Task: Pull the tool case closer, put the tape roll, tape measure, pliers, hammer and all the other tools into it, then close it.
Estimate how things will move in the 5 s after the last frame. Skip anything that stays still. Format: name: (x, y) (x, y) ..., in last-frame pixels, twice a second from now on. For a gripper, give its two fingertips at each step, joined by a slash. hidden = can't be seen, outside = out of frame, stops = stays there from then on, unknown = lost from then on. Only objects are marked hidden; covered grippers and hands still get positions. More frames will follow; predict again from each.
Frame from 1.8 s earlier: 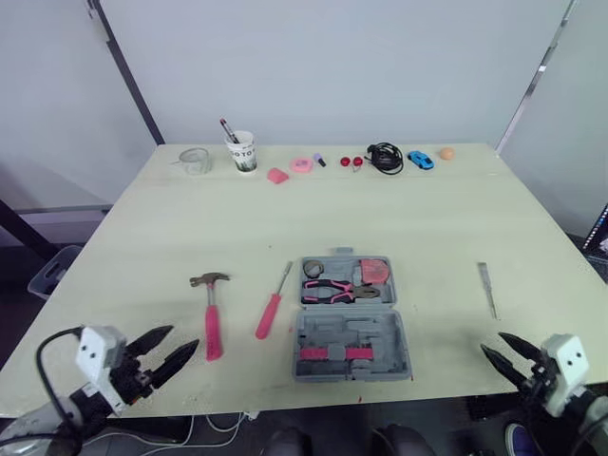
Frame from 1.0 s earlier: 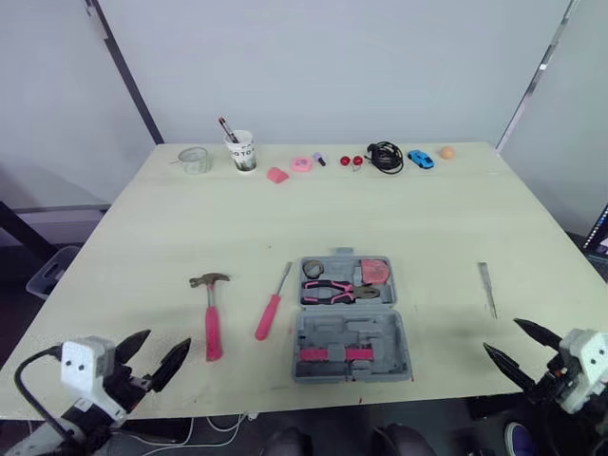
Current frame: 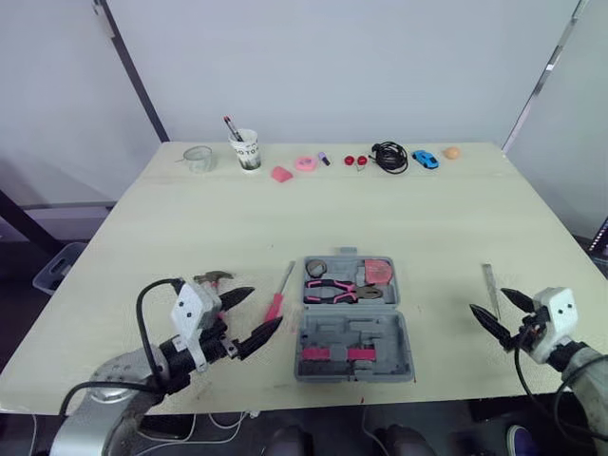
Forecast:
clear tester screwdriver: (487, 289) (487, 289) (487, 289) (486, 288) (479, 284) (460, 272) (390, 281) (356, 298) (333, 315) (333, 318) (333, 321)
left gripper: (255, 288)/(283, 316) (266, 281)/(278, 324) (276, 275)/(274, 329) (281, 272)/(275, 328) (280, 272)/(275, 327) (276, 269)/(274, 321) (263, 274)/(262, 324) (252, 276)/(252, 323) (245, 276)/(245, 323) (248, 284)/(246, 333) (249, 289)/(247, 338)
right gripper: (469, 304)/(500, 289) (469, 296)/(498, 286) (468, 288)/(496, 283) (467, 284)/(489, 280) (474, 283)/(484, 281) (458, 275)/(464, 271) (390, 286)/(394, 277) (358, 302)/(361, 294) (336, 317)/(337, 311) (334, 321)/(335, 314) (333, 325)/(334, 318)

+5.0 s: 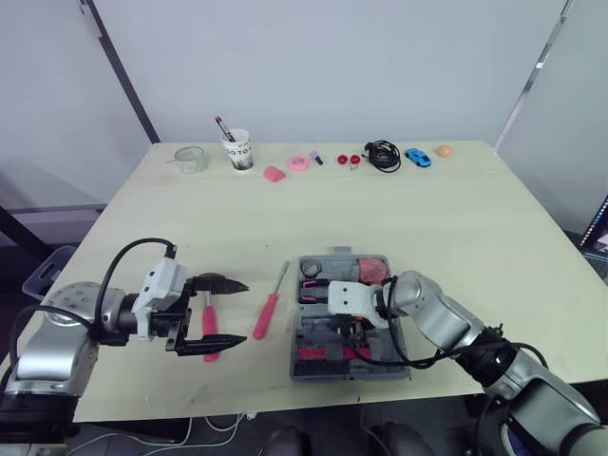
left gripper: (249, 289)/(247, 338) (249, 290)/(247, 339) (249, 289)/(247, 339) (249, 289)/(247, 338) (249, 289)/(247, 338) (252, 291)/(251, 338) (224, 275)/(238, 306) (159, 324)/(195, 338) (121, 360)/(163, 363) (138, 330)/(181, 330) (157, 306)/(198, 301)
right gripper: (333, 325)/(334, 318) (333, 328)/(334, 316) (333, 321)/(334, 312) (328, 314)/(330, 310) (333, 318)/(333, 313) (334, 316)/(335, 313) (399, 276)/(401, 272) (464, 320)/(492, 305) (511, 347)/(552, 341) (469, 334)/(495, 309) (431, 322)/(445, 282)

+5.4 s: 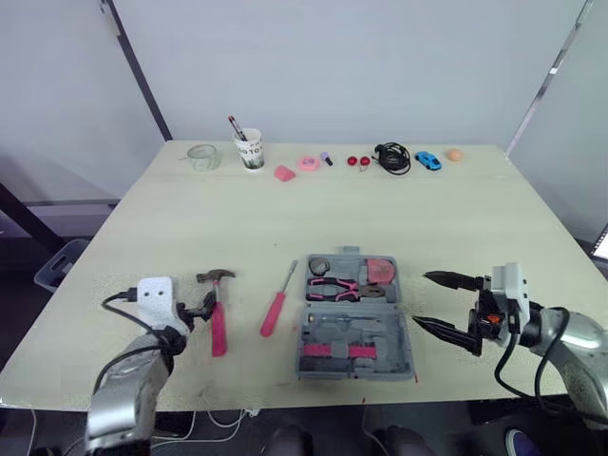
pink-handled hammer: (218, 312) (218, 312) (218, 312) (216, 311) (203, 320) (190, 332) (186, 334) (209, 318) (261, 306) (314, 312) (345, 322)
left gripper: (181, 303)/(213, 292) (203, 294)/(230, 285) (212, 285)/(224, 283) (214, 282)/(221, 282) (210, 289)/(217, 289) (218, 304)/(223, 308) (227, 310)/(230, 317) (251, 304)/(253, 312) (302, 299)/(303, 308) (353, 310)/(354, 318) (382, 324)/(382, 331)
right gripper: (411, 316)/(423, 275) (407, 310)/(417, 270) (403, 308)/(415, 268) (402, 307)/(414, 266) (402, 318)/(410, 273) (403, 326)/(408, 280) (403, 332)/(408, 284) (406, 338)/(409, 288) (415, 343)/(417, 292) (427, 346)/(429, 297) (435, 347)/(438, 300)

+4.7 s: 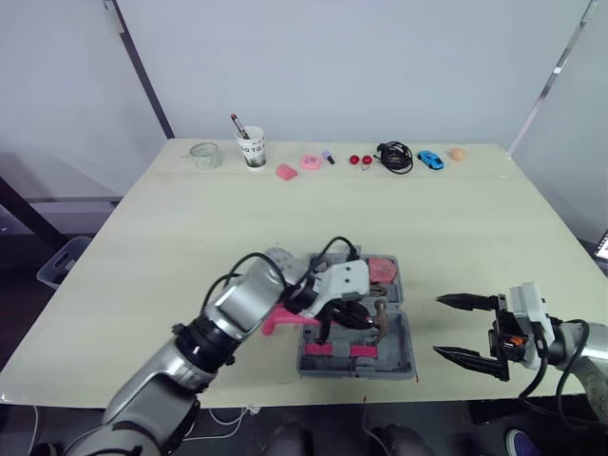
pink-handled hammer: (332, 317) (353, 326) (355, 328) stops
left gripper: (371, 317)/(372, 326) (389, 328)/(389, 334) (391, 326)/(392, 337) (394, 325)/(395, 340) (390, 321)/(392, 338) (377, 315)/(379, 327) (365, 309)/(366, 316) (352, 302)/(353, 307) (338, 294)/(339, 299) (325, 285)/(325, 291) (277, 300)/(288, 308)
right gripper: (432, 347)/(435, 299) (436, 348)/(440, 300) (435, 350)/(441, 302) (435, 351)/(441, 305) (434, 351)/(441, 305) (433, 349)/(440, 302) (433, 346)/(439, 300) (433, 341)/(440, 296) (433, 333)/(443, 291) (434, 325)/(446, 286) (452, 332)/(472, 301)

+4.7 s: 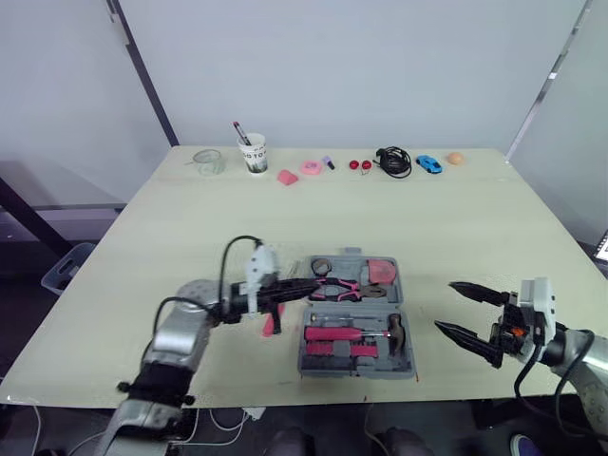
pink-handled screwdriver: (277, 301) (277, 301) (277, 301) (277, 301) (277, 301) (277, 301) (277, 301) (272, 303) (261, 301) (269, 288) (325, 315)
left gripper: (319, 282)/(319, 288) (248, 312)/(267, 321) (178, 341)/(215, 354) (209, 305)/(243, 319) (237, 302)/(269, 308) (262, 305)/(289, 304) (270, 298)/(287, 300) (270, 297)/(281, 301) (259, 298)/(268, 303) (267, 284)/(273, 296) (324, 307)/(325, 325)
right gripper: (434, 321)/(447, 284) (465, 339)/(488, 313) (495, 356)/(529, 341) (462, 338)/(486, 305) (440, 332)/(456, 291) (423, 331)/(434, 283) (422, 332)/(432, 284) (421, 332)/(430, 284) (420, 333)/(428, 284) (420, 341)/(425, 290) (427, 347)/(431, 297)

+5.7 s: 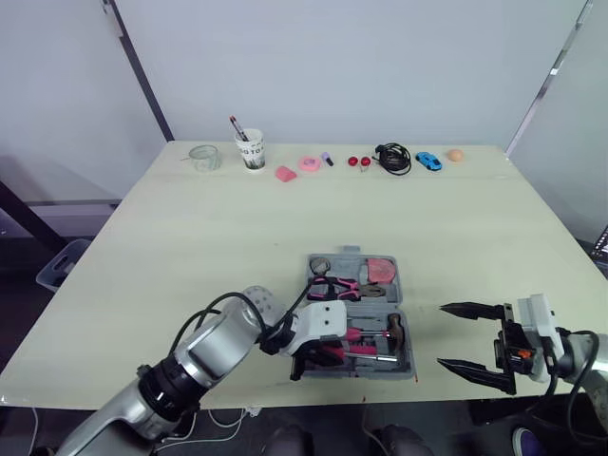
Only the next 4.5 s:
pink-handled screwdriver: (342, 353) (352, 358) (360, 362) stops
left gripper: (344, 347)/(344, 363) (352, 350)/(353, 367) (359, 352)/(360, 370) (358, 352)/(360, 370) (360, 349)/(362, 374) (362, 341)/(363, 380) (364, 341)/(364, 365) (365, 346)/(365, 351) (364, 357)/(364, 362) (361, 361)/(361, 367)
right gripper: (437, 359)/(439, 308) (440, 365)/(441, 313) (442, 370)/(443, 317) (443, 370)/(444, 318) (442, 371)/(443, 318) (440, 367)/(442, 314) stops

